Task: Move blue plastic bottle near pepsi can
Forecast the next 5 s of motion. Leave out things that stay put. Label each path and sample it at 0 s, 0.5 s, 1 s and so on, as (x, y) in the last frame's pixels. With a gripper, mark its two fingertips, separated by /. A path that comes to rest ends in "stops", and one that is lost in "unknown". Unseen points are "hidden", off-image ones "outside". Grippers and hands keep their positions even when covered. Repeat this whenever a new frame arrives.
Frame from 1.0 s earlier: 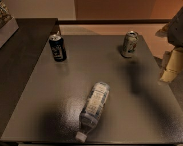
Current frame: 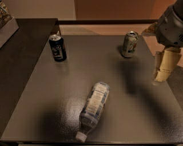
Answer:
clear plastic bottle with blue label: (94, 109) (94, 109) (94, 109) (94, 109) (94, 109) (94, 109) (94, 109) (92, 106) (87, 98) (80, 85) (75, 76)
robot gripper: (142, 34)/(156, 84) (120, 39)/(144, 91) (97, 52)/(132, 102) (82, 67)/(124, 110) (76, 77)/(121, 116) (74, 86)/(120, 120) (78, 93)/(115, 119) (83, 94)/(107, 112) (81, 87)/(99, 103) (77, 73)/(91, 89) (75, 66)/(86, 80)

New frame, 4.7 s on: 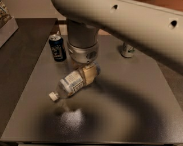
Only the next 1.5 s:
clear plastic bottle with blue label: (77, 81) (74, 74) (72, 67) (70, 63)
robot gripper: (76, 69)/(88, 84) (75, 64)/(85, 78) (74, 60)/(81, 72) (74, 56)/(79, 69)

